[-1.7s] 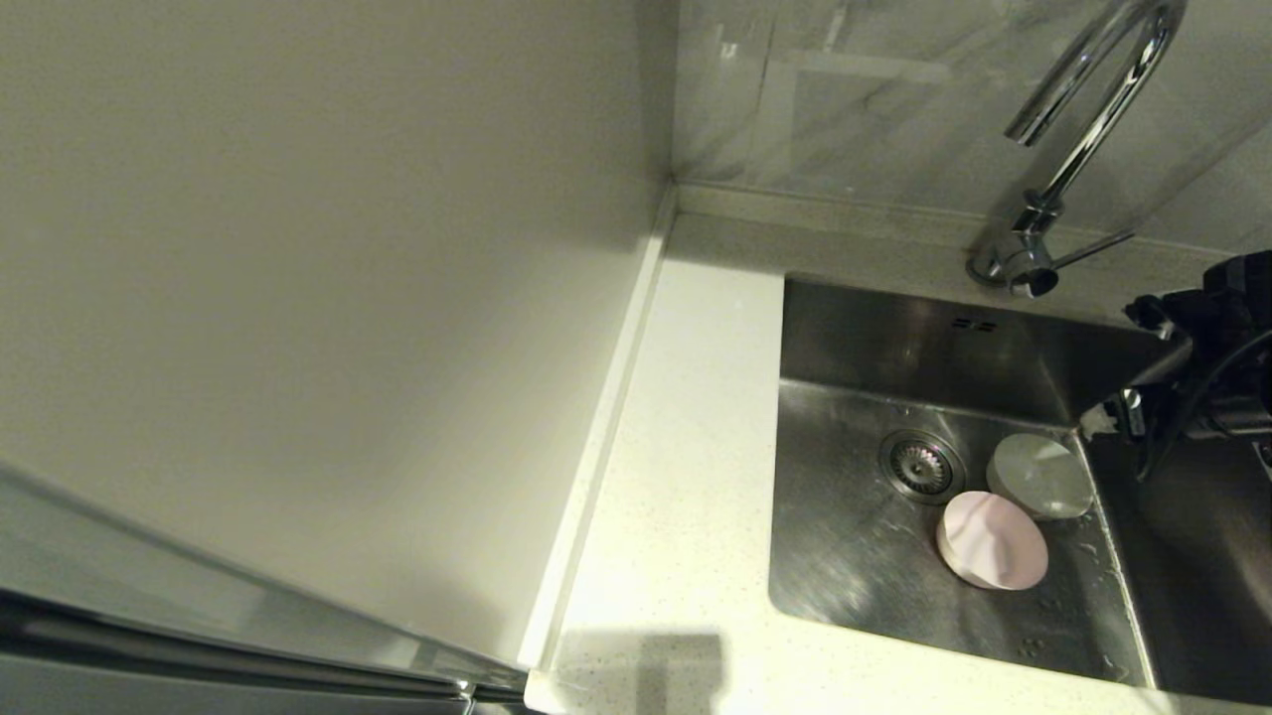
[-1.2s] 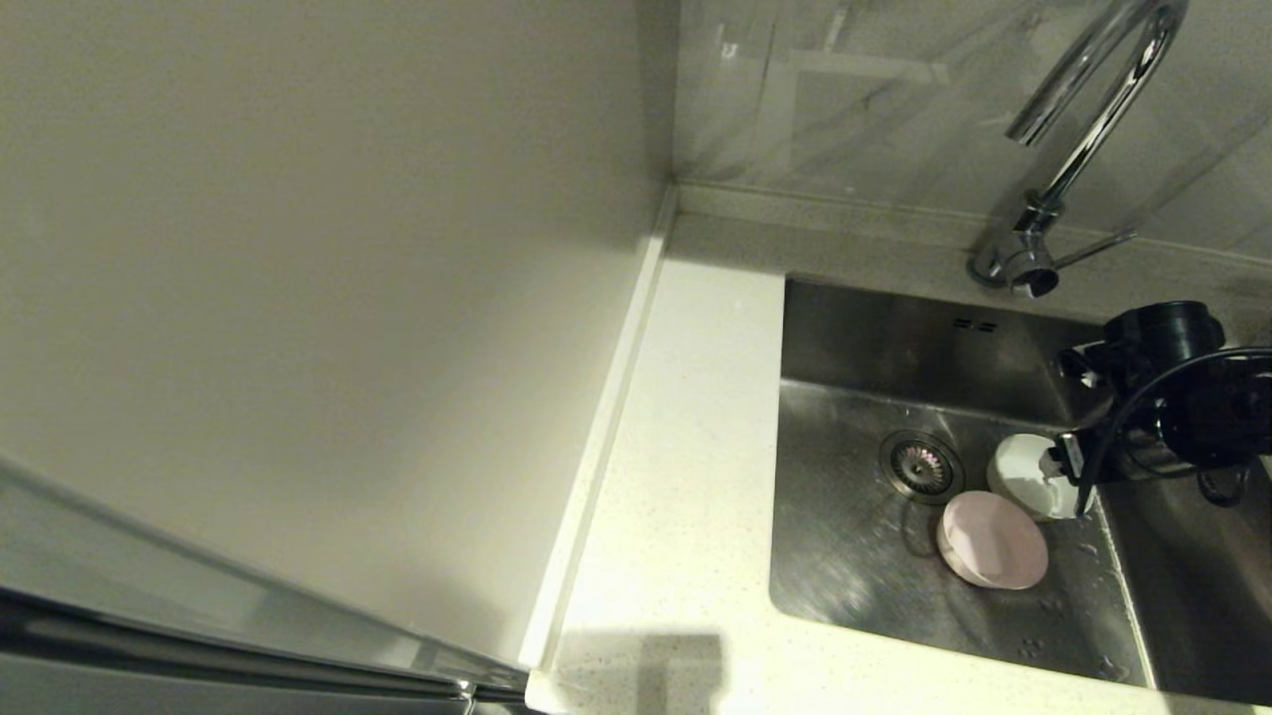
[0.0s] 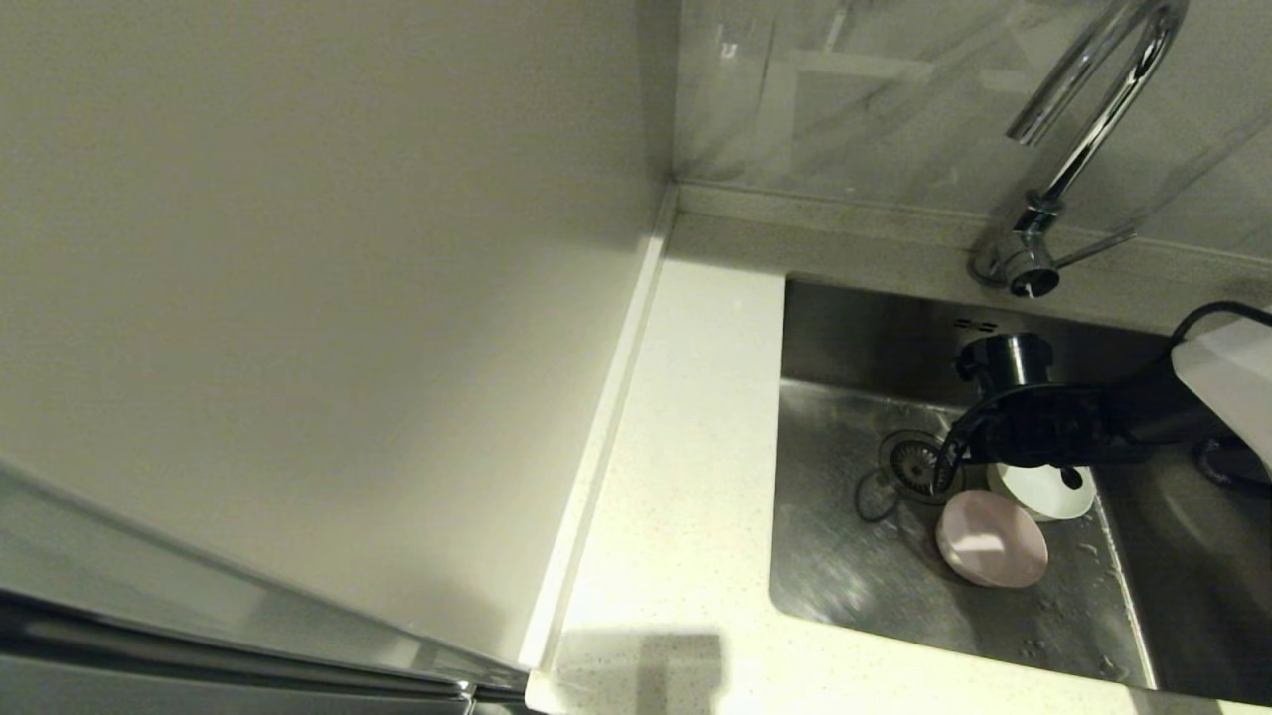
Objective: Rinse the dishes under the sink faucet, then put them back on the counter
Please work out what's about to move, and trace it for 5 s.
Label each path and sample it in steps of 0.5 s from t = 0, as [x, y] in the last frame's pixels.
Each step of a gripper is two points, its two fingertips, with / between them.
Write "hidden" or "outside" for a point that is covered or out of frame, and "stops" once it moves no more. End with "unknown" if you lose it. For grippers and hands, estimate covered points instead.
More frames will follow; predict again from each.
pale green bowl: [1039, 477] [1039, 477] [1047, 477] [1079, 471] [1127, 439] hidden hidden hidden hidden hidden hidden
robot's right gripper: [967, 447]/[1050, 439] [969, 463]/[1049, 459] [985, 474]/[1031, 471] [1013, 472]/[1015, 472] [1073, 431]/[1075, 431] [1212, 403]/[1215, 402] outside outside outside outside [1111, 382]/[1221, 365]

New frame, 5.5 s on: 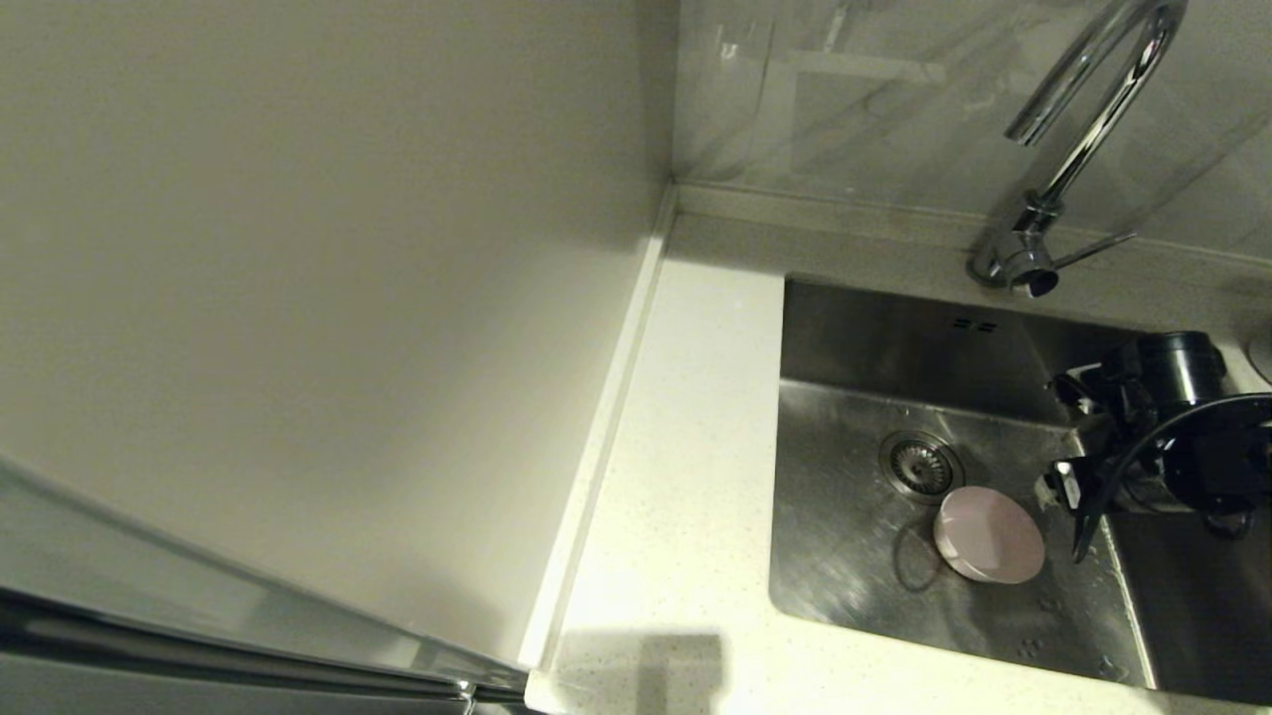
pink bowl: [990, 536] [990, 536] [990, 536] [990, 536] [990, 536] [990, 536] [990, 536] [990, 536] [1001, 532] [1088, 500] [1175, 468]
robot's right gripper: [1044, 493]/[1143, 479] [969, 547]/[1068, 548] [887, 544]/[978, 545] [889, 516]/[974, 521] [909, 513]/[993, 518] [909, 523]/[989, 529] [914, 523]/[994, 528] [917, 519]/[998, 524] [935, 519]/[992, 522] [970, 520]/[972, 520] [1034, 474]/[1036, 474]

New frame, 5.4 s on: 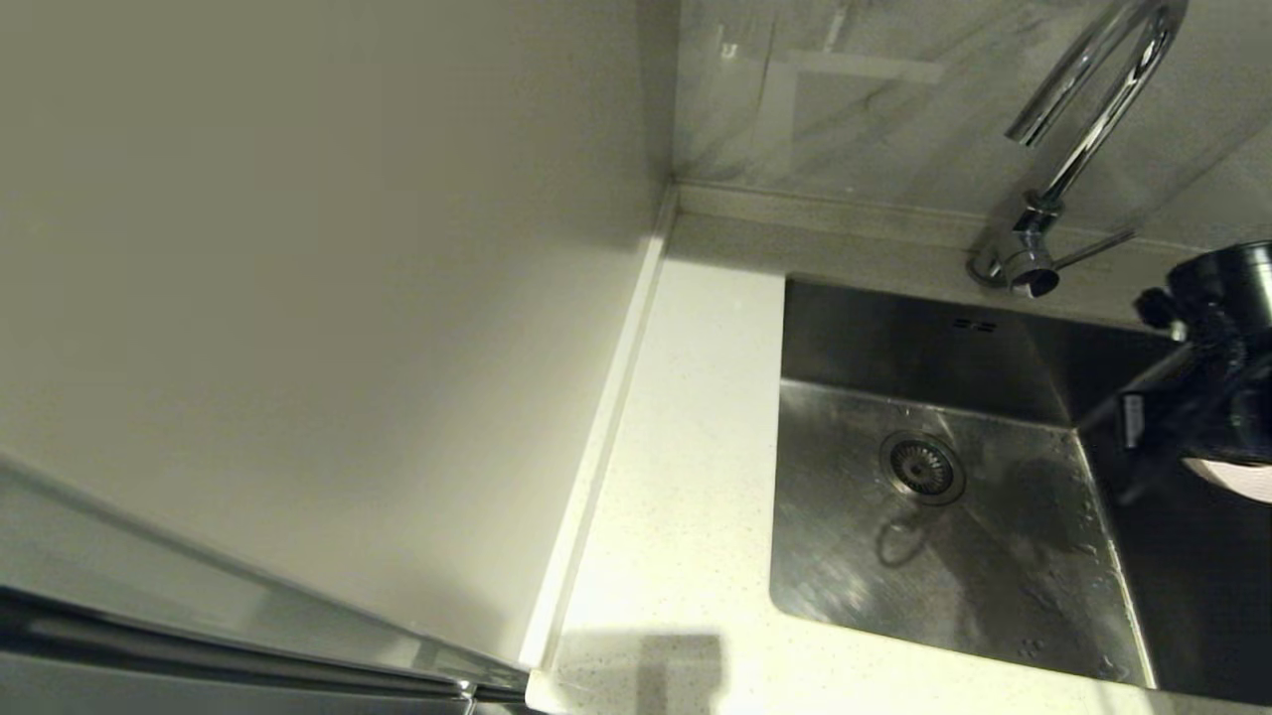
robot's right gripper: [1175, 433]/[1178, 433] outside outside outside outside outside outside outside outside outside outside

